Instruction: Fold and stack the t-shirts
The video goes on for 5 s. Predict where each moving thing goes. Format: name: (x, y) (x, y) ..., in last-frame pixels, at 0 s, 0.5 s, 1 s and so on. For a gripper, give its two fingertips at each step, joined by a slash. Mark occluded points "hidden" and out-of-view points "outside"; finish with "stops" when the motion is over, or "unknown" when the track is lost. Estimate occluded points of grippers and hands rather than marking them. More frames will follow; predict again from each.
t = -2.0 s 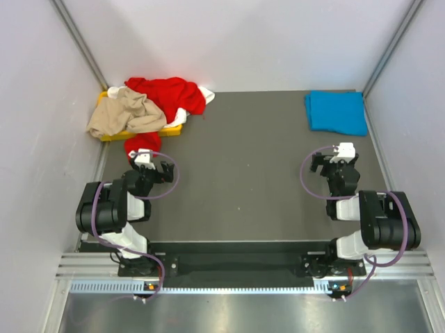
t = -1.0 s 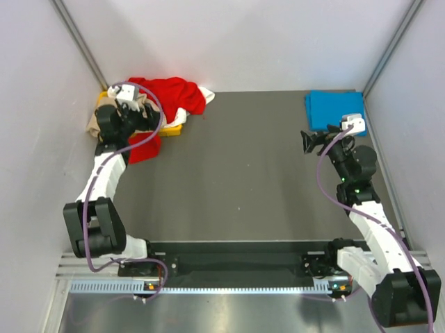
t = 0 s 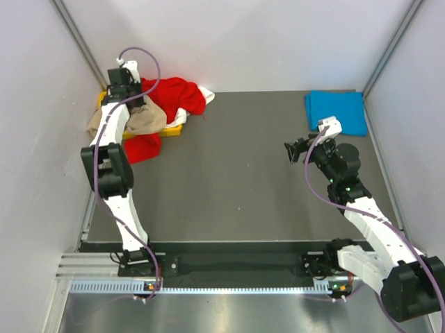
beige t-shirt: (128, 114) (165, 89) (229, 181) (227, 185) (227, 185) (222, 183) (208, 180) (224, 155) (225, 155) stops
robot's left gripper: (142, 99)/(142, 99) (145, 61)/(145, 61) (223, 144)/(223, 144) (199, 149)/(214, 159) (202, 200)/(211, 216) (191, 180)/(191, 180) (148, 121)/(148, 121) (179, 99)/(183, 101) (190, 129)/(201, 137) (213, 180)/(220, 194) (219, 178)/(220, 179)
robot's right gripper: (286, 142)/(308, 135) (259, 146)/(279, 131) (260, 149)/(280, 137) (255, 180)/(270, 171) (248, 182)/(258, 176) (258, 172)/(258, 172) (268, 167)/(268, 167) (282, 138)/(284, 138) (289, 151)/(304, 154) (282, 174)/(282, 174) (293, 160)/(293, 160)

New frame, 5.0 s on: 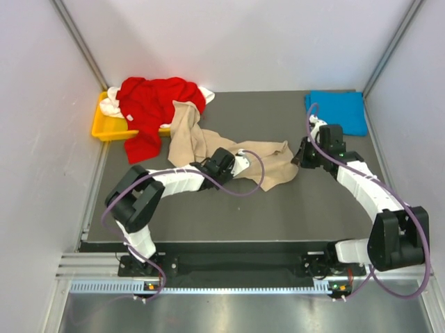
beige t-shirt: (227, 154) (232, 145) (229, 172) (230, 178) (230, 179) (233, 178) (240, 175) (235, 178) (235, 181) (236, 179) (237, 167)
robot's left gripper: (219, 178)/(220, 179) (192, 133)/(192, 133) (198, 145)/(198, 146) (190, 159)/(199, 170) (186, 203)/(191, 221) (188, 202)/(190, 211) (171, 199)/(171, 199) (155, 191)/(159, 202) (167, 176)/(176, 188) (172, 186)/(172, 186) (147, 154)/(147, 154)
robot's right gripper: (293, 161)/(293, 161) (299, 125)/(299, 125) (295, 122)/(295, 122) (298, 134)/(298, 134) (300, 135)/(300, 135) (301, 135)/(301, 135) (309, 131)/(309, 131) (306, 144)/(306, 144) (305, 147)/(305, 147) (305, 147)/(305, 147) (328, 128)/(328, 128)

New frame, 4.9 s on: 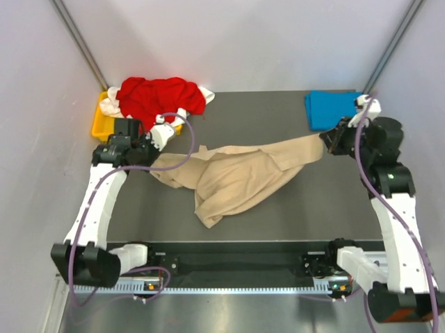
beige t-shirt: (238, 173) (228, 123) (240, 95) (241, 128) (236, 160) (237, 159) (237, 156) (237, 155) (237, 155) (240, 163) (243, 180)
robot's left gripper: (154, 162)/(154, 162) (125, 92)/(125, 92) (124, 47)/(124, 47) (152, 141)/(152, 141) (151, 211)/(151, 211) (155, 170)/(155, 170) (152, 163)/(162, 171) (152, 172)/(163, 184) (156, 179)/(163, 191) (161, 189)/(161, 189) (159, 218)/(160, 223)
robot's right gripper: (322, 134)/(322, 134) (328, 74)/(328, 74) (363, 21)/(363, 21) (334, 139)/(334, 139) (317, 186)/(317, 186) (309, 170)/(309, 170) (308, 148)/(312, 150) (310, 171)/(322, 176) (309, 187)/(312, 189) (321, 190)/(321, 190) (332, 200)/(335, 204)

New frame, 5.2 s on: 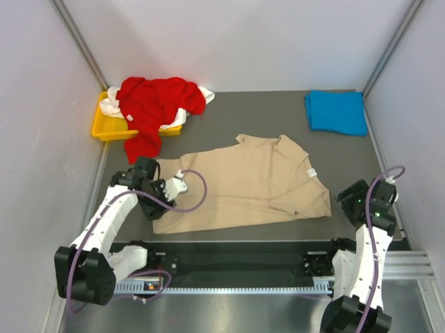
robot's left gripper: (154, 206)/(159, 218) (154, 161)/(163, 167) (150, 164)/(161, 167) (161, 164)/(161, 164) (155, 167)/(155, 167) (156, 166)/(156, 166) (156, 164)/(156, 164) (153, 147)/(153, 147) (155, 182)/(155, 182) (158, 182)/(161, 187) (160, 180)/(164, 185)
robot's right gripper: (336, 196)/(346, 211) (306, 119)/(320, 121) (284, 135)/(293, 134) (285, 139)/(285, 139) (303, 138)/(305, 138) (289, 129)/(302, 127) (287, 143)/(290, 142) (303, 136)/(304, 136) (308, 191)/(308, 192) (305, 181)/(314, 184) (301, 166)/(308, 167)

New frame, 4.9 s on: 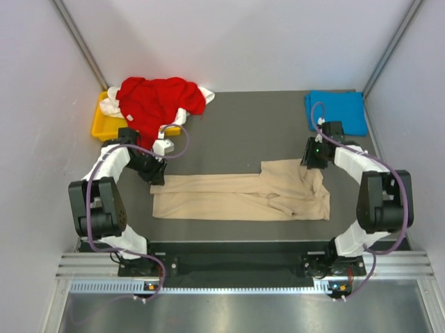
beige t-shirt: (248, 194) (248, 194) (248, 194) (248, 194) (248, 194) (248, 194) (248, 194) (248, 194) (247, 190) (243, 175) (244, 180)
robot's left gripper: (160, 179)/(164, 184) (159, 180)/(163, 184) (158, 180)/(160, 183) (157, 181)/(159, 182) (154, 184)/(157, 187) (155, 188)/(155, 189) (153, 184)/(153, 184) (153, 185)/(154, 187) (153, 182)/(153, 182) (150, 143)/(150, 143) (152, 164)/(152, 164)
robot's right gripper: (302, 164)/(308, 166) (302, 168)/(304, 169) (301, 168)/(301, 168) (300, 163)/(300, 163) (300, 163)/(300, 163) (299, 163)/(299, 163) (300, 162)/(300, 162) (300, 162)/(300, 162) (300, 161)/(300, 161) (308, 115)/(308, 115) (317, 165)/(317, 165)

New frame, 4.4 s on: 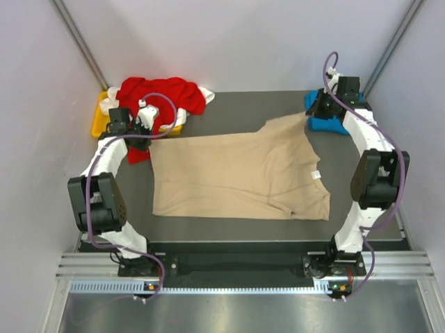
beige t-shirt: (243, 174) (244, 179) (245, 185) (245, 189) (245, 189) (245, 189) (246, 189) (246, 189) (246, 189) (247, 186) (244, 185)
robot's left gripper: (150, 144)/(150, 144) (153, 163)/(153, 163) (153, 175)/(153, 175) (154, 181)/(154, 181) (153, 187)/(155, 191) (149, 167)/(158, 172) (163, 171)/(163, 171) (160, 174)/(164, 176) (159, 163)/(165, 167) (164, 180)/(164, 180) (184, 217)/(184, 217)
robot's right gripper: (307, 114)/(307, 114) (314, 157)/(314, 157) (314, 188)/(314, 188) (318, 193)/(318, 193) (321, 183)/(327, 187) (307, 156)/(317, 159) (315, 161)/(315, 161) (315, 159)/(319, 161) (316, 150)/(324, 153) (309, 150)/(309, 150) (269, 118)/(270, 118)

